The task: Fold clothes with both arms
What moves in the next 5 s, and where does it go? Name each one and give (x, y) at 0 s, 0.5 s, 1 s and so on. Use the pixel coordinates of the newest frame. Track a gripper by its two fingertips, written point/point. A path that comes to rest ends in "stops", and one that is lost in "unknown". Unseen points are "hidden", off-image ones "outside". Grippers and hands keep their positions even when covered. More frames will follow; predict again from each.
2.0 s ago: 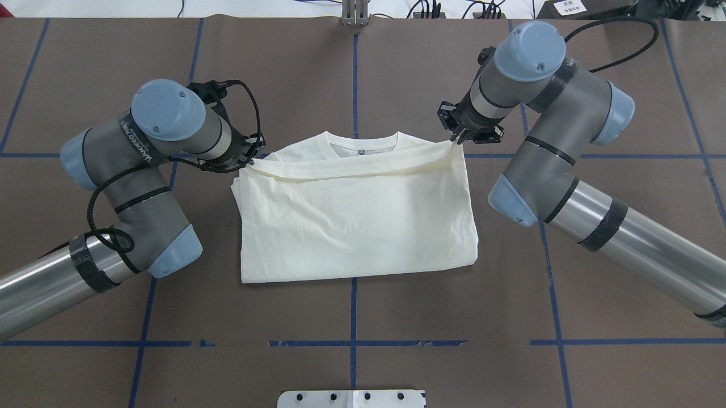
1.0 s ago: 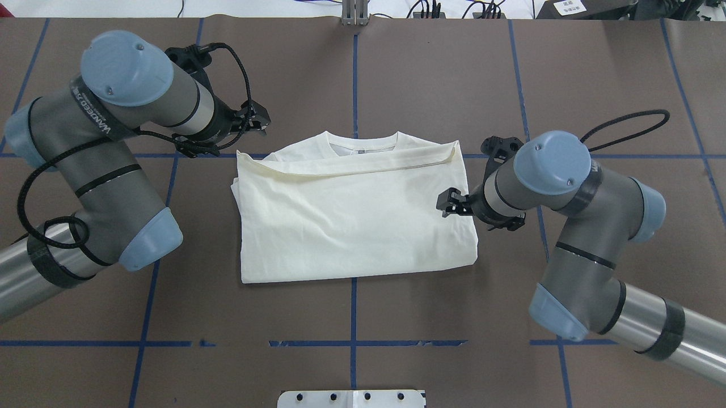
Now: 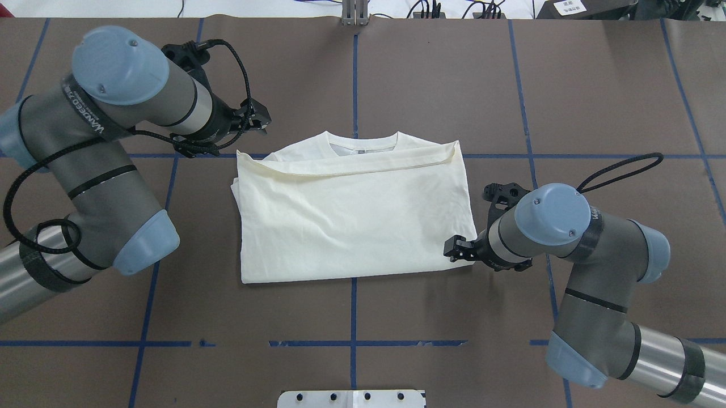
cream T-shirt: (355, 210) (355, 210) (368, 223) (382, 237) (395, 250) (401, 262) (406, 274) (410, 280) stops
robot's left gripper: (219, 150)/(262, 131) (219, 150)/(262, 131) (219, 150)/(262, 131) (219, 149)/(262, 131) (219, 150)/(262, 131) (221, 153)/(264, 134) (240, 205)/(280, 183) (275, 288)/(309, 262) (279, 315)/(311, 290) (270, 312)/(300, 289) (271, 312)/(299, 291)
robot's right gripper: (454, 258)/(493, 266) (457, 262)/(485, 267) (472, 264)/(472, 264) (481, 277)/(481, 277) (507, 348)/(507, 348) (514, 399)/(528, 399) (478, 355)/(523, 360) (468, 293)/(515, 303) (465, 278)/(511, 289) stops

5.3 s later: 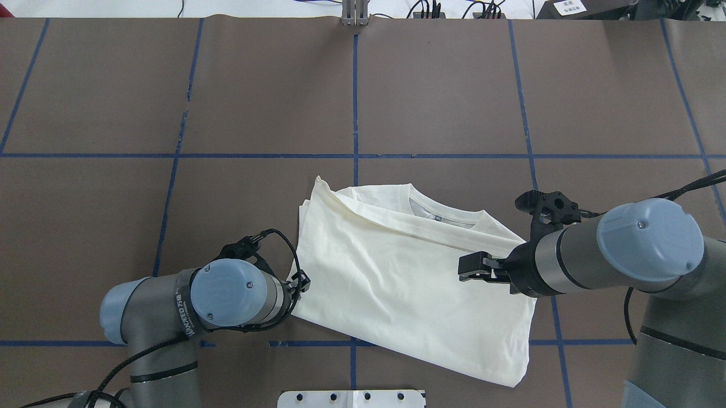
cream T-shirt: (410, 280) (410, 279) (408, 277) (394, 259) (374, 233) (361, 214) (356, 203) (353, 199) stops
robot's left gripper: (274, 311)/(297, 294) (282, 305)/(290, 299) (282, 289)/(283, 288) (264, 218)/(265, 217) (274, 149)/(274, 148) (292, 117)/(293, 117) (300, 104)/(301, 104) (293, 95)/(296, 94) (259, 100)/(292, 87) (225, 112)/(266, 101) (212, 125)/(254, 115)
robot's right gripper: (463, 275)/(509, 287) (463, 275)/(509, 287) (463, 275)/(509, 286) (464, 272)/(510, 284) (467, 266)/(513, 278) (467, 265)/(512, 277) (467, 263)/(512, 276) (459, 258)/(504, 270) (441, 255)/(485, 266) (410, 261)/(454, 266) (391, 283)/(435, 279)

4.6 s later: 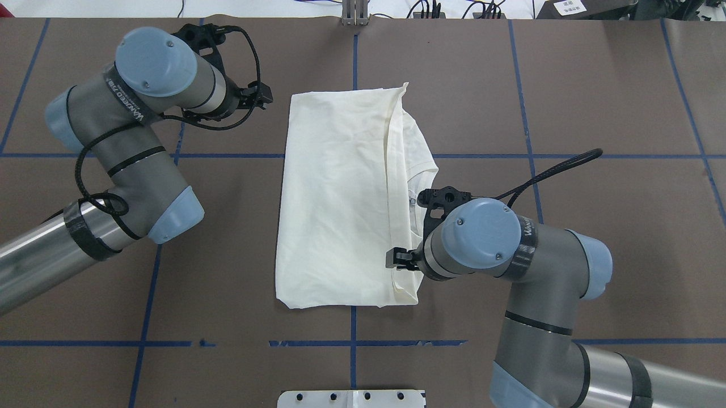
robot's left gripper: (220, 116)/(262, 106) (211, 128)/(253, 118) (210, 132)/(252, 122) (211, 133)/(253, 123) (216, 138)/(257, 128) (222, 148)/(263, 137) (224, 149)/(265, 138) (230, 172)/(270, 159) (255, 257)/(291, 235) (267, 309)/(304, 284) (265, 306)/(301, 282)
robot's right gripper: (401, 266)/(446, 269) (392, 288)/(435, 282) (395, 294)/(438, 285) (396, 296)/(438, 286) (407, 289)/(449, 279) (429, 279)/(471, 269) (447, 273)/(492, 262) (421, 255)/(467, 244) (414, 251)/(462, 241) stops

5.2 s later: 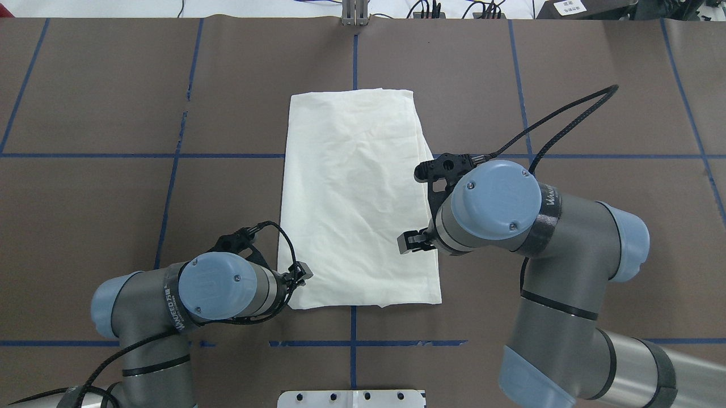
robot's left gripper: (264, 306)/(300, 282) (265, 307)/(299, 284) (267, 310)/(298, 289) (278, 305)/(293, 295) (286, 299)/(287, 299) stops
robot's right gripper: (415, 246)/(462, 236) (416, 244)/(463, 234) (418, 242)/(465, 233) (419, 241)/(466, 232) (419, 240)/(466, 231) (414, 245)/(462, 241) (392, 273)/(439, 283) (396, 283)/(438, 300) (399, 289)/(440, 307) (399, 292)/(440, 310) (398, 297)/(439, 314)

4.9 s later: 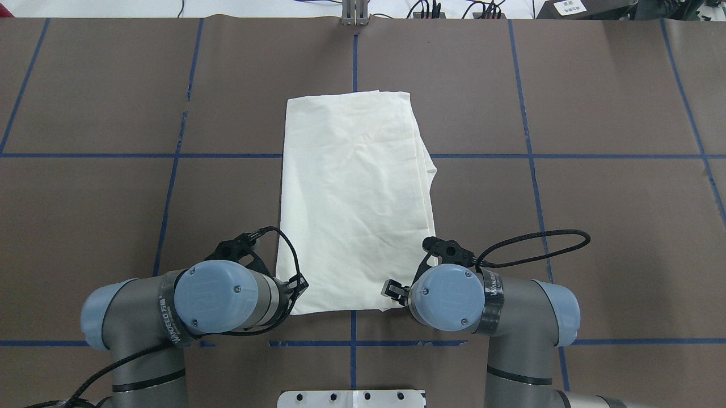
cream T-shirt: (356, 203) (356, 203) (356, 203) (357, 204) (357, 205) (357, 205) (356, 216) (353, 235) (351, 228) (350, 219) (349, 207)
robot's left gripper: (286, 302)/(287, 302) (286, 302)/(286, 302) (285, 302)/(286, 301) (287, 302)/(288, 301) (287, 302)/(288, 301) (287, 301)/(288, 301) (287, 302)/(288, 302) (292, 338)/(293, 337) (288, 361)/(289, 361) (283, 299)/(284, 298) (282, 202)/(282, 202)
robot's right gripper: (398, 296)/(439, 313) (398, 298)/(439, 315) (395, 297)/(436, 314) (398, 299)/(432, 313) (406, 303)/(422, 309) (409, 303)/(411, 304) (406, 300)/(408, 301) (408, 320)/(410, 320) (404, 335)/(406, 336) (402, 269)/(403, 270) (388, 188)/(390, 189)

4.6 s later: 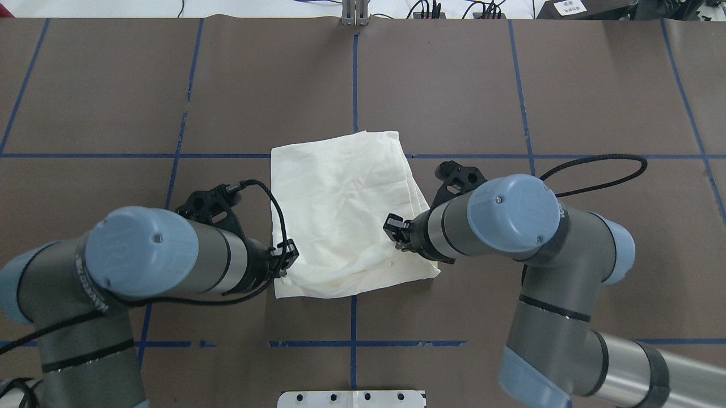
cream T-shirt: (349, 216) (348, 204) (347, 192) (346, 182) stops
robot's left gripper: (281, 272)/(282, 271) (281, 183)/(282, 182) (280, 152)/(281, 151) (277, 142)/(278, 142) (249, 121)/(279, 106) (254, 138)/(289, 121) (272, 183)/(307, 167) (278, 189)/(313, 174) (287, 197)/(321, 183) (292, 207)/(325, 195) (283, 235)/(317, 223)
robot's right gripper: (400, 246)/(402, 247) (381, 173)/(383, 174) (377, 150)/(379, 151) (379, 139)/(386, 144) (383, 104)/(414, 128) (389, 99)/(423, 122) (399, 98)/(435, 119) (409, 91)/(446, 113) (415, 89)/(451, 111) (420, 86)/(456, 108) (427, 84)/(463, 107)

